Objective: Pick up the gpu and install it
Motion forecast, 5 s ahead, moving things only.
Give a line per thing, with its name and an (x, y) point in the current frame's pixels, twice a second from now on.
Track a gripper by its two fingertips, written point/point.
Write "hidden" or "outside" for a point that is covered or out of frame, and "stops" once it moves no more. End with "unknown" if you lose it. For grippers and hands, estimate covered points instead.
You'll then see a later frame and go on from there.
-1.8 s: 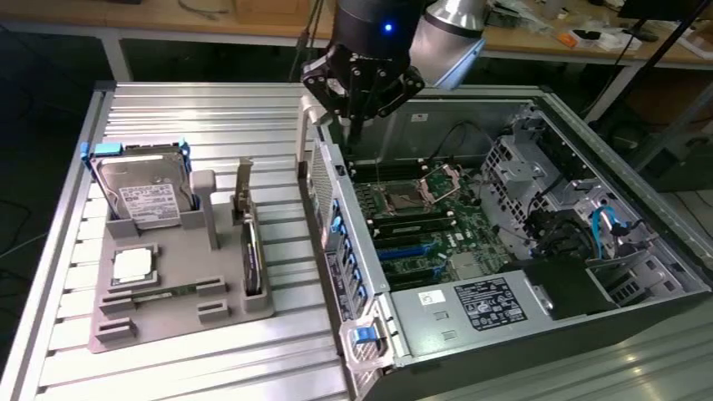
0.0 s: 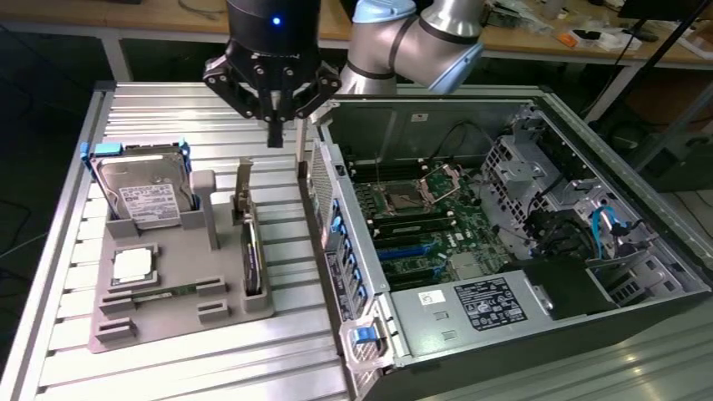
gripper: (280, 142)/(280, 142) (255, 143)/(254, 143) (238, 144)/(238, 144) (234, 144)/(233, 144) (234, 144)/(233, 144) (234, 144)/(233, 144) (241, 145)/(226, 145) (254, 145)/(211, 146) (252, 151)/(210, 154) (253, 159)/(211, 162) (254, 168)/(212, 172)

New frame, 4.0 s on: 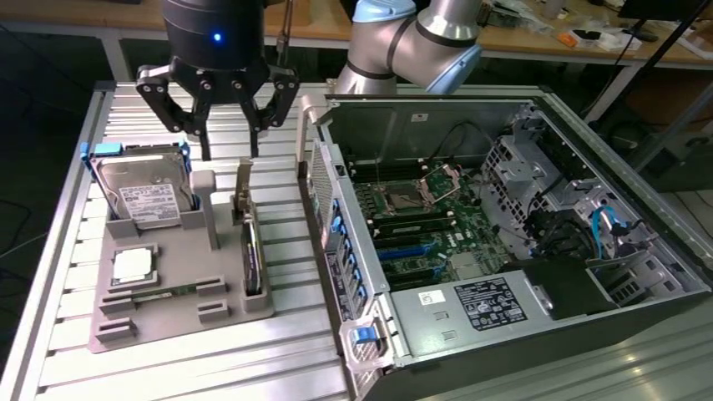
gripper: (252, 151)/(210, 154) (253, 159)/(211, 162) (254, 168)/(212, 172) (254, 175)/(213, 180) (254, 183)/(214, 188) (254, 191)/(215, 196) (255, 200)/(216, 206) (258, 207)/(219, 213) (264, 211)/(226, 218) (265, 217)/(228, 222) (267, 223)/(230, 227)

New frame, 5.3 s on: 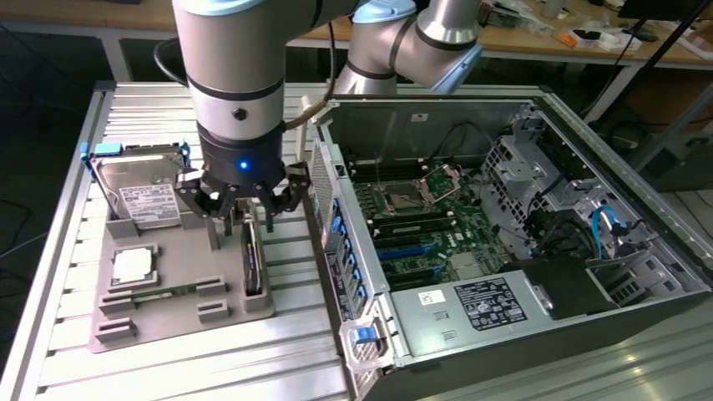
gripper: (268, 226)/(232, 229) (270, 231)/(235, 234) (270, 235)/(235, 238) (270, 239)/(235, 241) (270, 240)/(235, 243) (270, 240)/(235, 243) (270, 240)/(235, 243) (267, 241)/(238, 243) (260, 242)/(245, 243) stops

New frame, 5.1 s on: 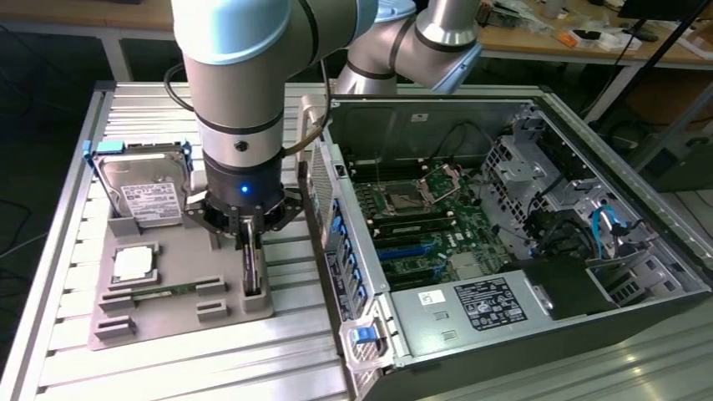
graphics card with metal bracket: (251, 237) (250, 234) (249, 229) (248, 224) (248, 219) (248, 216) (248, 214) (248, 210) (248, 204) (248, 197) (247, 191)
gripper: (260, 242)/(246, 243) (259, 240)/(246, 241) (259, 234)/(245, 235) (259, 227)/(244, 228) (259, 222)/(244, 223) (258, 219)/(243, 220) (258, 216)/(243, 217) (258, 214)/(243, 215) (258, 212)/(243, 213) (257, 207)/(243, 208) (257, 198)/(242, 199)

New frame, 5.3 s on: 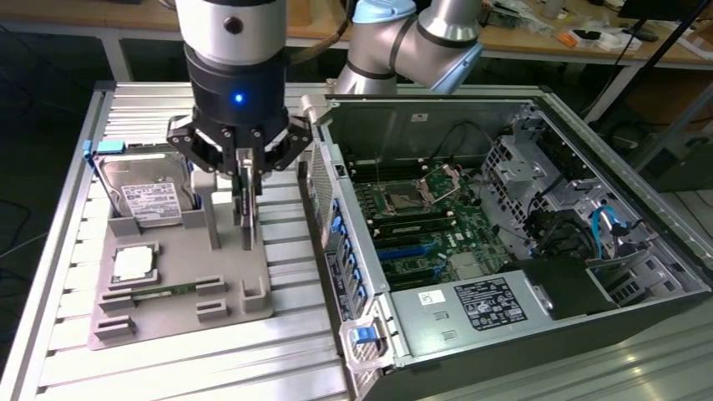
graphics card with metal bracket: (247, 187) (246, 174) (245, 161) (244, 149) (257, 143) (272, 140) (285, 137) (299, 135) (313, 133) (327, 132) (346, 131)
gripper: (257, 190)/(241, 190) (256, 176)/(240, 176) (255, 161)/(238, 162) (255, 145)/(237, 145) (263, 137)/(246, 138) (284, 136)/(267, 136) (291, 129)/(274, 129) (306, 128)/(289, 128) (319, 127)/(302, 127) (335, 126)/(319, 125) (355, 125)/(339, 125)

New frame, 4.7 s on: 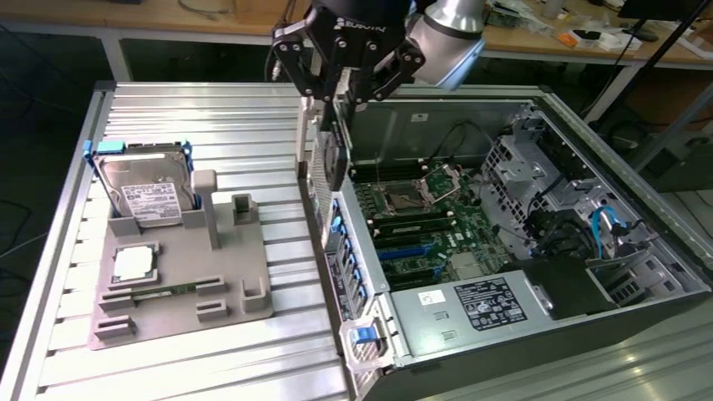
graphics card with metal bracket: (333, 131) (354, 131) (375, 130) (392, 128) (411, 127) (429, 127) (446, 127) (458, 127) (468, 128) stops
gripper: (343, 126)/(327, 125) (363, 125)/(348, 124) (383, 124)/(369, 124) (402, 124)/(388, 123) (417, 123)/(404, 123) (439, 122)/(426, 122) (456, 122)/(444, 121) (473, 121)/(461, 121) (480, 121)/(468, 121) stops

